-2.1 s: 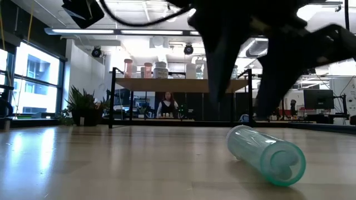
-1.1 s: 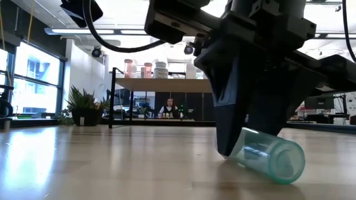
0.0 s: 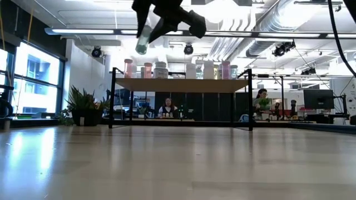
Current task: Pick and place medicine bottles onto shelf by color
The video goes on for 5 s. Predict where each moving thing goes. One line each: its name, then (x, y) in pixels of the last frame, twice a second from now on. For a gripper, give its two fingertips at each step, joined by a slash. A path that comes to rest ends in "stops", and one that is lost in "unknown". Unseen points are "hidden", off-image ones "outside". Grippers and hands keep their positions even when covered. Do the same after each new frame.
translucent green medicine bottle: (144, 39) (164, 36) (166, 49) (161, 45) (156, 41) (156, 49) (157, 62) (159, 65) (156, 67) stops
robot's right gripper: (140, 37)/(146, 40) (160, 32)/(165, 33) (164, 45)/(168, 46) (152, 55)/(157, 55) (150, 47)/(154, 47) (158, 43)/(163, 44) (154, 60)/(158, 61) (156, 60)/(161, 60) (153, 64)/(158, 65) (154, 67)/(159, 67) (153, 68)/(158, 68)

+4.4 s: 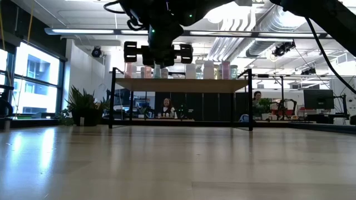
robot's left gripper: outside outside (101, 0)/outside outside (101, 0)/outside (102, 1)/(97, 1) (101, 2)/(96, 2) (101, 3)/(96, 3) (100, 3)/(96, 3) (102, 6)/(97, 6) (102, 6)/(97, 6)
robot's right gripper: (155, 66)/(159, 66) (153, 68)/(158, 68) (153, 68)/(158, 68) (153, 68)/(158, 68) (152, 68)/(159, 68) (152, 68)/(159, 68) (150, 70)/(157, 71) (148, 70)/(156, 70) (147, 75)/(155, 75) (150, 74)/(157, 74) (146, 75)/(158, 76)

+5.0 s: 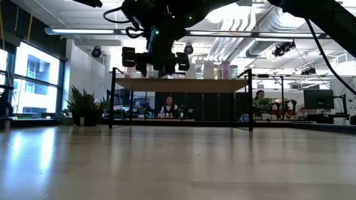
robot's left gripper: (102, 6)/(97, 6) (102, 6)/(97, 6) (102, 6)/(97, 6) (91, 5)/(83, 1) (78, 16)/(70, 9) (77, 12)/(67, 0) (82, 25)/(72, 14) (84, 47)/(75, 35) (86, 52)/(77, 42) stops
robot's right gripper: (146, 75)/(158, 76) (148, 70)/(160, 71) (148, 70)/(161, 72) (146, 56)/(161, 60) (159, 18)/(172, 23) (177, 0)/(189, 5) outside (240, 4)/(249, 6) (252, 18)/(258, 24) (258, 26)/(259, 35) (267, 36)/(264, 47)

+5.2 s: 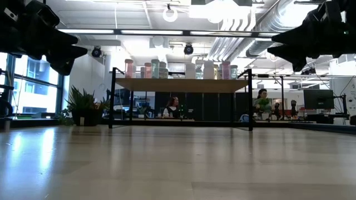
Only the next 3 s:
robot's right gripper: (270, 40)/(266, 50) (272, 52)/(269, 63) (272, 55)/(269, 66) stops

